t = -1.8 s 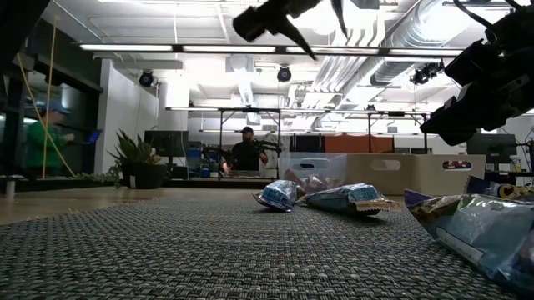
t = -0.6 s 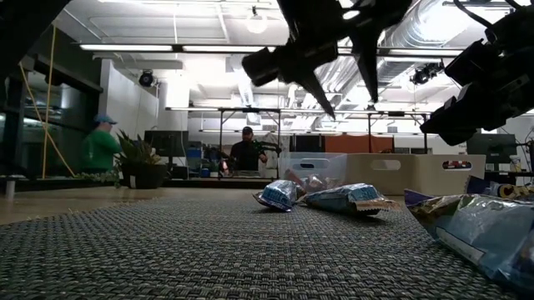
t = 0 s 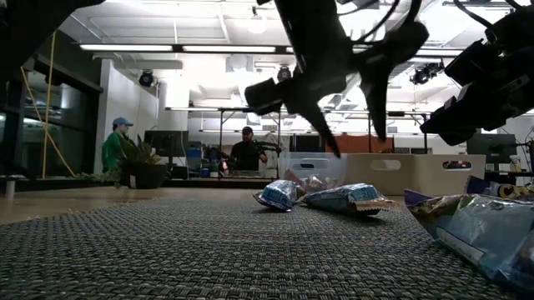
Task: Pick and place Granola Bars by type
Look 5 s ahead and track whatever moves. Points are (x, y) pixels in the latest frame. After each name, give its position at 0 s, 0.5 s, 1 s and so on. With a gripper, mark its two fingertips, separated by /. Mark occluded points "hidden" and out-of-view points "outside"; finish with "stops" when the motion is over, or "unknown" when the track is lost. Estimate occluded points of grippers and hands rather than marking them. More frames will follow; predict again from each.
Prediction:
robot's left gripper: (341, 152)/(382, 137) (310, 162)/(354, 152) (317, 166)/(371, 152) (315, 176)/(368, 163) (319, 207)/(376, 195) (319, 212)/(377, 200) (318, 218)/(367, 209) (320, 217)/(348, 214) (333, 205)/(358, 200) (339, 201)/(364, 195) (338, 200)/(362, 195)

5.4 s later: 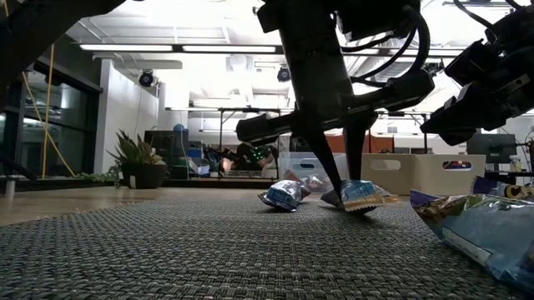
blue granola bar with orange end: (357, 196) hidden hidden hidden hidden hidden (370, 114) (362, 142) stops
robot's left gripper: (348, 196)/(355, 194) (378, 164)/(385, 162) outside outside outside (363, 33)/(363, 30) (368, 107)/(369, 104) (361, 144)/(362, 141) (359, 148)/(360, 145) (362, 146)/(364, 143) (362, 147)/(367, 140)

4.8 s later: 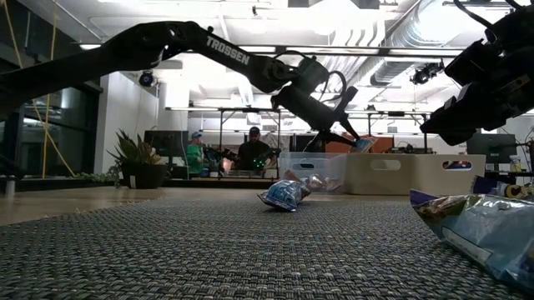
robot's left gripper: (363, 145)/(365, 142) (363, 144)/(373, 129) (375, 108)/(379, 88) (362, 42)/(364, 20) outside (294, 5)/outside (272, 11)/outside (276, 10)/outside outside outside outside

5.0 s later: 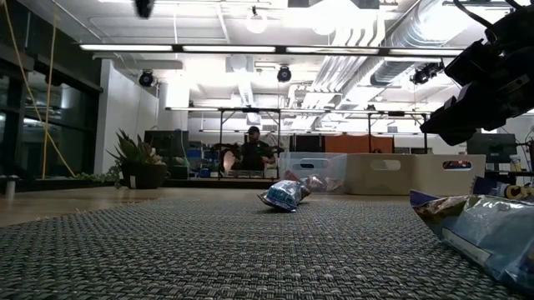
robot's left gripper: outside outside (133, 20)/outside (131, 32)/(110, 6) (138, 76)/(123, 58) stops
robot's right gripper: (423, 129)/(423, 129) (423, 129)/(423, 129) (423, 129)/(422, 129) (423, 129)/(422, 129) (423, 129)/(423, 129) (423, 129)/(423, 129) (422, 127)/(422, 127) (409, 77)/(409, 77) (382, 11)/(382, 11) (334, 25)/(334, 25) (325, 59)/(312, 59)

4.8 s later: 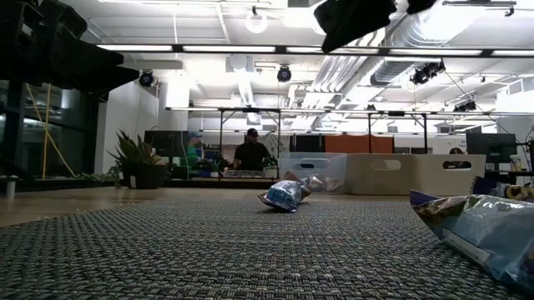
blue granola bar: (284, 195) (284, 195) (284, 195) (284, 195) (284, 195) (284, 195) (284, 195) (291, 193) (275, 178) (259, 163) hidden
light blue and purple granola bar: (486, 233) (486, 233) (486, 233) (486, 233) (486, 233) (486, 233) (486, 233) (486, 233) (477, 235) (468, 237) (464, 238)
purple oatmeal raisin bar: (511, 195) (511, 195) (511, 195) (511, 195) (511, 195) (511, 195) (511, 195) (511, 195) (501, 196) (491, 197) (487, 197)
robot's right gripper: (329, 48)/(324, 49) (320, 89)/(301, 83) (302, 117)/(280, 110) (309, 154)/(282, 151) (288, 174)/(264, 167) (301, 192)/(271, 182) (297, 193)/(265, 184) (309, 214)/(279, 205) (284, 209)/(269, 203) (270, 192)/(262, 188) (203, 88)/(201, 90)

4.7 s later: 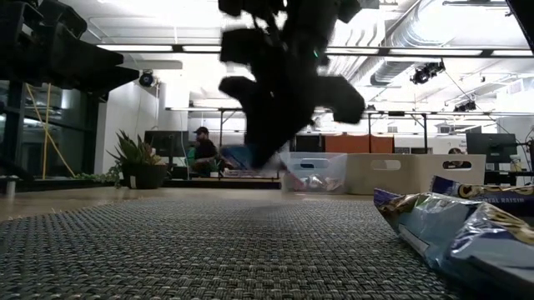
blue granola bar: (252, 157) hidden hidden hidden (325, 7) (367, 71) (393, 131) (413, 153) hidden hidden hidden
robot's right gripper: (251, 165)/(245, 162) (173, 13)/(172, 19) outside outside (316, 5)/(317, 6) (359, 74)/(362, 74) (385, 142)/(389, 143) (406, 154)/(410, 155) (405, 155)/(415, 157) (358, 111)/(365, 117) (348, 33)/(349, 45)

